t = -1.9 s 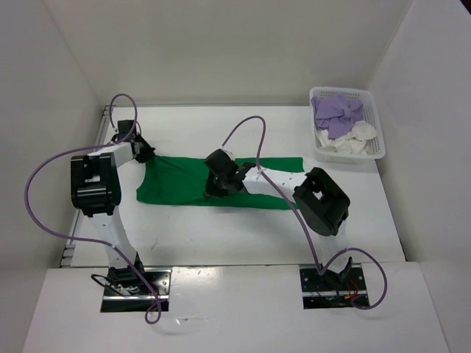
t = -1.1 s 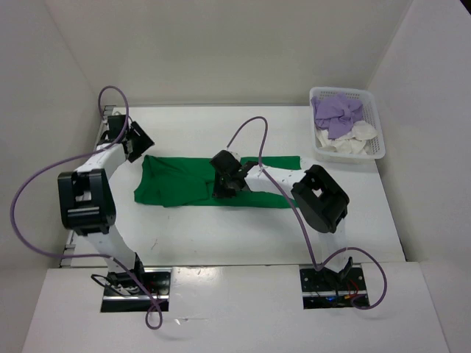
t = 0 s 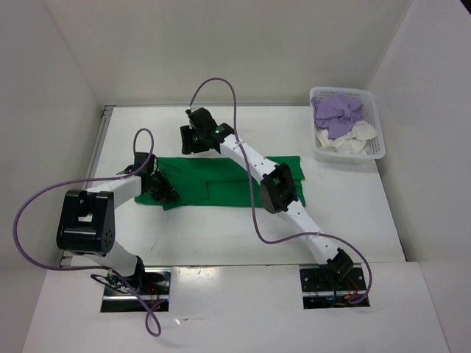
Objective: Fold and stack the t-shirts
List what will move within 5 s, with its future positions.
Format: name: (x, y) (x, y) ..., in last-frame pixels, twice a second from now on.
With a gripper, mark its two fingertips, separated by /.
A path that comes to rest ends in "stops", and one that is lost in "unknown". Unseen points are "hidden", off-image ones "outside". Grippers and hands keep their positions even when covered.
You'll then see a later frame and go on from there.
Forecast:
green t-shirt: (219, 182) (219, 182) (218, 182) (246, 157) (250, 156) (249, 159) (248, 163) (235, 170) (227, 182) stops
robot's left gripper: (176, 198)/(178, 196) (172, 196)/(175, 193) (170, 180)/(173, 178) (191, 180)/(193, 179) (248, 209)/(248, 209) (266, 215)/(272, 212) (278, 216)/(278, 216) (216, 225)/(216, 225) (203, 244)/(203, 244) (202, 247)/(203, 247) (203, 248)/(203, 248)
robot's right gripper: (183, 152)/(193, 151) (187, 156)/(197, 154) (185, 162)/(185, 162) (233, 120)/(236, 121) (258, 81)/(267, 86) (309, 82)/(321, 92) (294, 124)/(306, 132) (266, 170)/(278, 176) (266, 219)/(274, 224) (261, 239)/(268, 244) (262, 239)/(262, 239)

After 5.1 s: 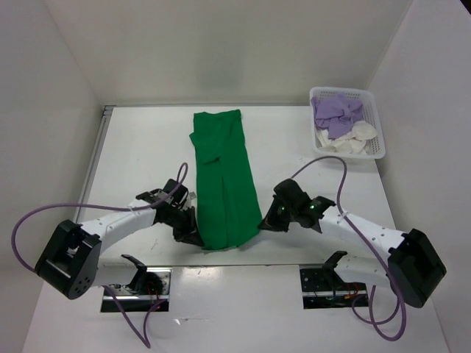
green t-shirt: (225, 182) (224, 163) (223, 158) (223, 156) (223, 156) (223, 156) (223, 156) (222, 156) (224, 164) (225, 174) (226, 169)
robot's left gripper: (203, 244)/(203, 244) (201, 195)/(201, 195) (202, 171)/(202, 171) (196, 160)/(202, 155) (208, 161)/(210, 160) (215, 195)/(217, 194) (201, 202)/(207, 198) (195, 204)/(203, 198) (201, 201)/(201, 201) (195, 213)/(195, 213) (194, 168)/(194, 168)
robot's right gripper: (259, 227)/(259, 227) (249, 179)/(249, 179) (250, 161)/(250, 161) (248, 155)/(251, 156) (242, 152)/(242, 152) (243, 184)/(243, 184) (248, 185)/(248, 185) (257, 189)/(264, 193) (254, 193)/(254, 193) (261, 206)/(261, 206) (260, 163)/(260, 163)

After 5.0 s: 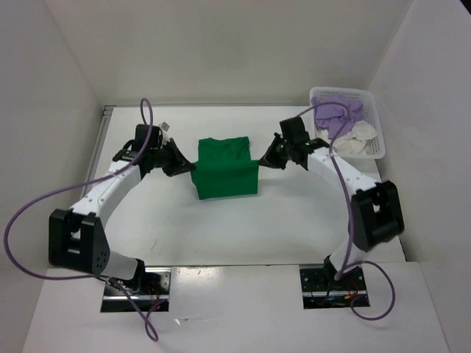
green t-shirt: (226, 168) (226, 159) (224, 154) (224, 154) (193, 134) (163, 118) (140, 126) (128, 131) stops
robot's left gripper: (194, 168)/(194, 168) (195, 146)/(195, 146) (176, 138)/(188, 128) (192, 167)/(205, 158) (214, 150)/(214, 150) (130, 117)/(130, 117) (117, 150)/(126, 133) (138, 160)/(151, 144) (215, 179)/(229, 170) (222, 183)/(233, 175) (215, 181)/(228, 175)
robot's right gripper: (260, 163)/(260, 163) (251, 136)/(251, 136) (250, 116)/(257, 120) (258, 135)/(267, 140) (261, 152)/(270, 157) (262, 155)/(271, 160) (260, 156)/(271, 162) (251, 184)/(253, 185) (223, 193)/(229, 196) (254, 142)/(255, 142) (342, 102)/(347, 106)

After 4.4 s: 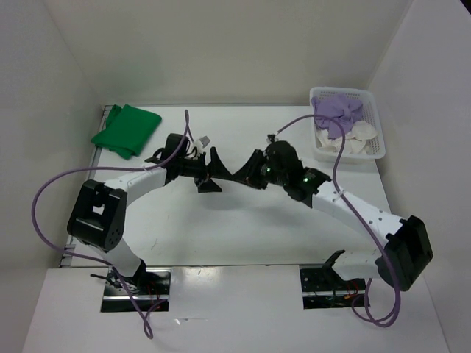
purple t-shirt: (337, 115) (337, 115) (337, 115) (337, 115) (337, 115) (330, 112) (289, 96) (234, 207) (233, 222) (235, 218) (235, 216)
robot's left gripper: (222, 189)/(234, 179) (217, 176)/(229, 171) (217, 181)/(220, 180) (211, 183)/(222, 179) (208, 182)/(219, 179) (205, 181)/(216, 177) (176, 158)/(186, 149) (163, 159)/(175, 148) (189, 203)/(203, 200) (183, 216)/(200, 209) (195, 191)/(195, 191)
robot's right gripper: (233, 176)/(235, 177) (336, 90)/(338, 91) (342, 100)/(350, 108) (341, 106)/(345, 110) (342, 108)/(344, 110) (342, 98)/(342, 98) (319, 29)/(319, 29) (263, 116)/(263, 116) (261, 132)/(261, 132) (264, 128)/(264, 128) (261, 129)/(261, 129)

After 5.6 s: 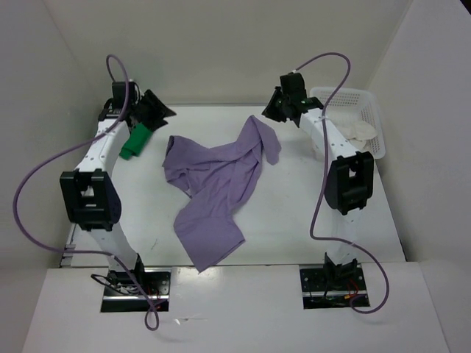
purple t-shirt: (216, 187) (216, 188) (216, 188) (216, 179) (211, 169) (210, 174) stops
robot's left gripper: (168, 122)/(175, 114) (171, 169)/(183, 159) (187, 184)/(196, 178) (175, 148)/(175, 148) (153, 140)/(168, 127) (149, 183)/(152, 180) (141, 222)/(146, 213) (133, 227)/(137, 215) (141, 236)/(146, 223) (145, 230)/(148, 223) (150, 230)/(153, 221)
robot's right gripper: (264, 113)/(266, 115) (274, 153)/(280, 156) (272, 156)/(274, 157) (274, 140)/(274, 140) (279, 115)/(279, 115) (284, 139)/(287, 141) (279, 184)/(281, 186) (273, 189)/(276, 191) (272, 189)/(275, 191) (273, 187)/(277, 190) (277, 188)/(282, 192)

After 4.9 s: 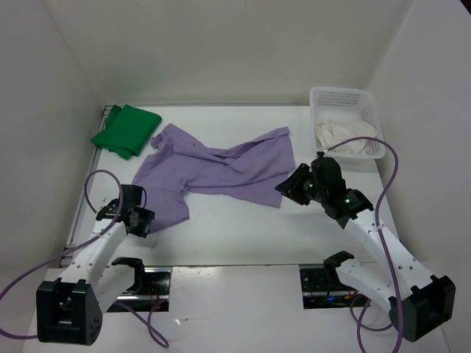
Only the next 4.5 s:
purple t-shirt: (210, 174) (210, 174) (210, 174) (218, 169) (232, 160) (233, 160) (232, 160) (231, 158) (224, 153) (238, 150)
robot's left gripper: (148, 229)/(152, 220) (152, 213)/(158, 201) (155, 189)/(164, 180) (188, 172)/(198, 165) (181, 168)/(194, 158) (159, 214)/(165, 206) (166, 212)/(172, 204) (172, 205)/(172, 205) (152, 133)/(152, 133) (104, 48)/(104, 48)
robot's right gripper: (277, 188)/(281, 191) (278, 194)/(283, 198) (276, 202)/(282, 208) (279, 191)/(279, 191) (299, 175)/(299, 175) (293, 173)/(293, 173) (287, 174)/(287, 174) (289, 173)/(289, 173) (296, 143)/(296, 143) (329, 69)/(329, 69)

